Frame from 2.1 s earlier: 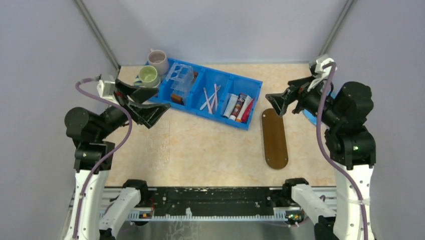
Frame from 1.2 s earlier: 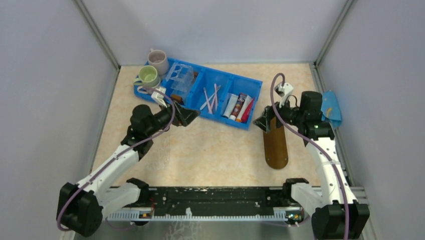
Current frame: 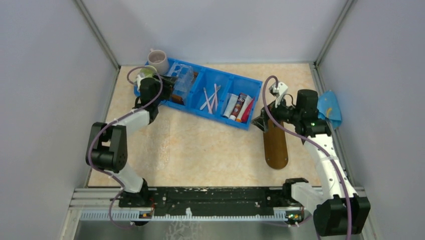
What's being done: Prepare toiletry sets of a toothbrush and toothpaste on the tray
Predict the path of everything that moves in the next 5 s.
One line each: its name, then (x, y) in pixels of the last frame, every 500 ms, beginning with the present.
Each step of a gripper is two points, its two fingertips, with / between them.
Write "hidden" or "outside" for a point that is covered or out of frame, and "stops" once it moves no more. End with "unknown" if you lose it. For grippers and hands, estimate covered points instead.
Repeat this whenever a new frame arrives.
clear acrylic holder with holes: (180, 77) (180, 77) (181, 74) (183, 72) (202, 88) (217, 122) (225, 128) (230, 130) (230, 126) (232, 121) (235, 118)
robot's left gripper: (173, 87)/(177, 78) (177, 81)/(179, 75) (180, 73)/(180, 73) (180, 65)/(180, 65) (201, 94)/(201, 94) (213, 132)/(213, 132) (223, 140)/(223, 140) (226, 139)/(227, 140) (212, 126)/(216, 138) (212, 122)/(220, 129) (232, 125)/(243, 132)
robot's right gripper: (251, 121)/(263, 108) (250, 122)/(262, 109) (250, 122)/(262, 109) (250, 122)/(262, 109) (243, 137)/(246, 123) (243, 138)/(243, 124) (238, 138)/(238, 128) (236, 135)/(236, 135) (236, 130)/(236, 129) (237, 121)/(237, 121) (237, 120)/(237, 120)

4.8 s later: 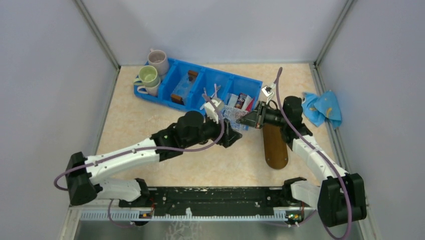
clear acrylic holder with holes: (234, 119) (236, 117) (236, 116) (236, 114) (232, 117) (226, 121) (225, 129) (238, 135) (250, 139) stops
robot's left gripper: (230, 127)/(241, 134) (237, 125)/(248, 131) (238, 126)/(245, 130) (242, 127)/(244, 128) (239, 129)/(241, 130) (228, 132)/(230, 134) (226, 144)/(227, 145) (239, 152)/(239, 154) (247, 152)/(247, 153) (244, 149)/(245, 151) (244, 143)/(245, 150)
robot's right gripper: (237, 120)/(237, 120) (237, 120)/(237, 120) (237, 120)/(237, 120) (237, 119)/(237, 119) (235, 119)/(239, 119) (235, 130)/(238, 126) (243, 127)/(248, 119) (260, 110)/(271, 108) (272, 103)/(285, 104) stops

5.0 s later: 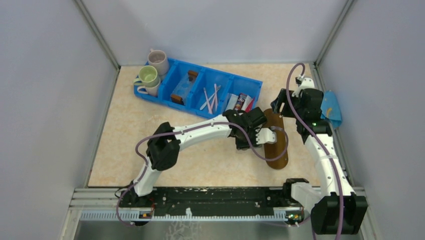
robot's left gripper: (244, 143)/(245, 150) (248, 141)/(249, 148) (230, 144)/(230, 144) (226, 144)/(226, 144) (231, 144)/(231, 144) (234, 143)/(235, 144) (236, 144)/(236, 144) (234, 144)/(235, 144) (219, 127)/(223, 130) (195, 104)/(209, 112) (173, 86)/(189, 90)
robot's right gripper: (272, 103)/(285, 105) (272, 103)/(285, 105) (263, 111)/(270, 108) (249, 141)/(249, 139) (246, 158)/(245, 157) (249, 153)/(248, 152) (250, 150)/(250, 149) (249, 153)/(249, 152) (246, 141)/(246, 140) (247, 125)/(249, 117) (243, 119)/(245, 110)

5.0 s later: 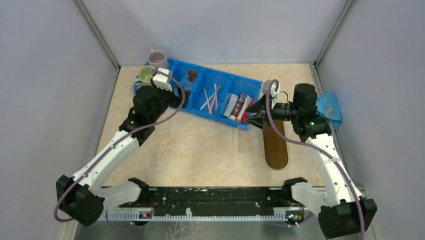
robot's left gripper: (174, 87)/(190, 91) (167, 84)/(176, 84) (174, 68)/(182, 69) (182, 73)/(192, 77) (180, 78)/(186, 81) (179, 80)/(185, 83) (180, 80)/(184, 82) (177, 82)/(184, 84) stops
robot's right gripper: (243, 119)/(245, 110) (246, 118)/(249, 110) (251, 116)/(254, 109) (255, 115)/(258, 110) stops

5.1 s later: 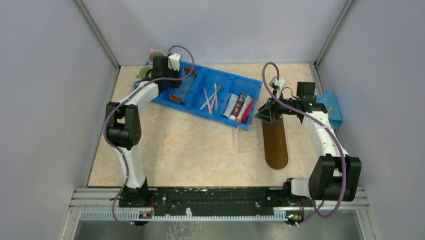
clear rack with brown wooden ends: (183, 85) (181, 83) (179, 80) (179, 80) (178, 87) (178, 111) (180, 134) (181, 140) (180, 137) stops
robot's left gripper: (177, 81)/(181, 82) (175, 80)/(178, 81) (173, 77)/(177, 78) (172, 74)/(176, 75) (170, 83)/(173, 84) (170, 107)/(173, 108) (172, 131)/(175, 131) (174, 138)/(177, 138) (172, 135)/(176, 134) (170, 134)/(174, 134) (169, 135)/(174, 134)
robot's right gripper: (255, 115)/(258, 110) (254, 115)/(257, 109) (253, 115)/(256, 110) (252, 116)/(255, 111) (246, 119)/(249, 113) stops

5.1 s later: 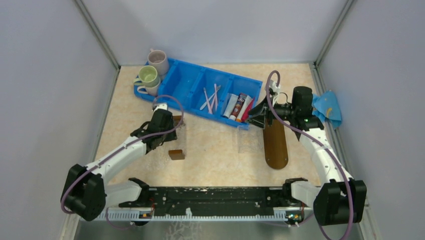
robot's left gripper: (167, 135)/(175, 134) (165, 130)/(174, 128) (166, 111)/(183, 113) (173, 80)/(191, 85) (171, 59)/(188, 63) (161, 64)/(177, 68) (148, 68)/(164, 70) (152, 75)/(161, 76) (156, 78)/(159, 78) (157, 77)/(157, 77) (155, 65)/(155, 65)

